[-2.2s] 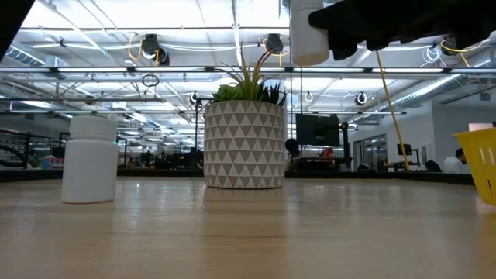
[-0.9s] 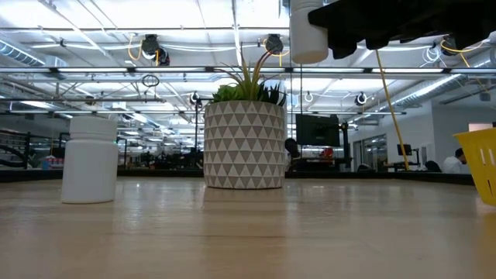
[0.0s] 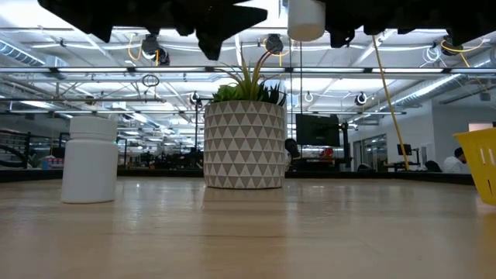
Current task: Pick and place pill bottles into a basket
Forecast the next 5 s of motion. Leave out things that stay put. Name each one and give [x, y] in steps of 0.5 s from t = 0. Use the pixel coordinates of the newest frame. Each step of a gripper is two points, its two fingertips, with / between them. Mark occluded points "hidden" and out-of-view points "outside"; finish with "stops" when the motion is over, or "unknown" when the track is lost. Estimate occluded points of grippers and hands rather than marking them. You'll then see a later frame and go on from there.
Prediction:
white pill bottle: [307, 8] [310, 4] [309, 3] [308, 4] [314, 2] [312, 3] [310, 3] [308, 3] [302, 4] [293, 3] [291, 5]
robot's left gripper: [268, 15]/outside [291, 13]/outside [292, 11]/outside [294, 18]/outside [304, 21]/[304, 2] [305, 13]/outside [305, 16]/outside [305, 21]/outside [305, 20]/outside [305, 20]/outside [304, 20]/outside
robot's right gripper: outside/[298, 9] outside/[298, 4] outside/[298, 5] outside/[298, 3] outside/[299, 1] outside outside/[298, 4] outside/[298, 1] outside/[292, 1] outside/[282, 0] outside

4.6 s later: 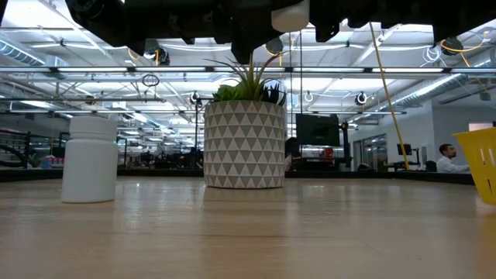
white pill bottle: [291, 3] [291, 5] [291, 9] [290, 12] [290, 12] [289, 11] [289, 9] [289, 9] [289, 9] [288, 9] [336, 2]
robot's left gripper: [305, 18]/outside [304, 21]/[304, 0] [304, 27]/[304, 7] [303, 33]/[304, 13] [303, 33]/[304, 14] [303, 29]/[303, 8] [303, 26]/[303, 5] [303, 26]/[303, 5] [303, 26]/[303, 5] [303, 26]/[302, 3] [304, 27]/outside
robot's right gripper: outside outside outside outside outside outside outside/[273, 8] outside/[280, 5] outside outside outside

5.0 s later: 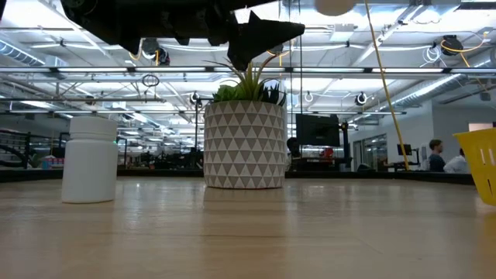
white pill bottle: [336, 2] hidden hidden hidden [493, 73] [490, 96] [493, 117] [493, 142] [491, 152] stops
robot's left gripper: [304, 27]/outside [304, 31]/outside [302, 32]/outside [301, 25]/outside [301, 28]/outside [301, 29]/outside [301, 29]/outside [301, 28]/outside [302, 29]/outside [302, 28]/outside [291, 48]/[276, 10]
robot's right gripper: outside outside outside outside outside outside/[483, 78] outside/[488, 91] outside/[484, 118] outside/[482, 136] outside/[461, 130] outside/[432, 69]

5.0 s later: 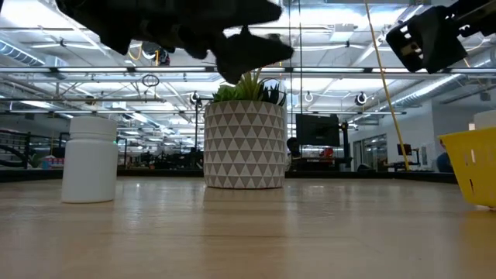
robot's left gripper: [291, 48]/[276, 10] [210, 43]/[178, 14] [117, 89]/[70, 77] [82, 94]/[34, 78] [83, 128]/[41, 117] [85, 143]/[42, 136] [95, 161]/[56, 158] [107, 171]/[73, 170] [116, 169]/[83, 165] [116, 190]/[73, 192] [122, 198]/[81, 205]
robot's right gripper: outside/[432, 69] [418, 28]/[376, 53] [404, 21]/[365, 46] [402, 9]/[364, 39] outside outside/[257, 16] outside/[258, 12] outside/[260, 11] outside/[260, 8] stops

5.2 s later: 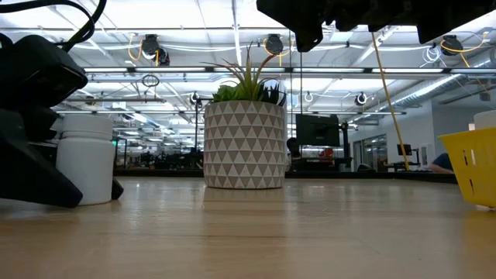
white pill bottle: [85, 160] [90, 152] [161, 92] [223, 43] [246, 21] [251, 23] [256, 27] [261, 29] [264, 28] [262, 26] [260, 26]
robot's left gripper: [121, 198]/[81, 205] [122, 190]/[98, 192] [197, 134]/[180, 124] [252, 76]/[243, 56] [275, 53]/[277, 35] [271, 63]/[272, 46] [276, 69]/[280, 53] [283, 64]/[288, 49] [280, 65]/[283, 49] stops
robot's right gripper: outside/[260, 7] outside outside outside outside outside outside outside outside outside/[242, 5] outside/[246, 19]

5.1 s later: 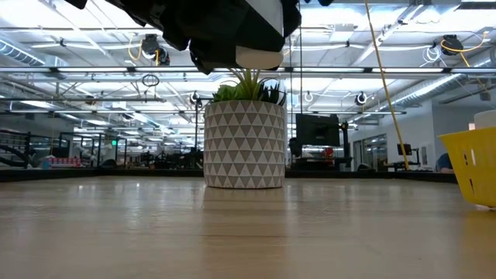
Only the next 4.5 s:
white pill bottle: [260, 26] [255, 40] [257, 39] [257, 40] [256, 40] [295, 33] [379, 19] [462, 6] [478, 7] [492, 18]
robot's left gripper: [278, 65]/[280, 48] [270, 82]/[272, 69] [272, 81]/[275, 67] [272, 83]/[275, 69] [272, 83]/[275, 67] [247, 78]/[241, 50] [208, 87]/[194, 59] [194, 74]/[170, 40] stops
robot's right gripper: outside/[247, 26] outside/[249, 29] [260, 6]/[242, 38] [259, 4]/[243, 32] [260, 8]/[248, 27] [296, 5]/[280, 24] outside/[358, 9] outside outside/[451, 17] outside

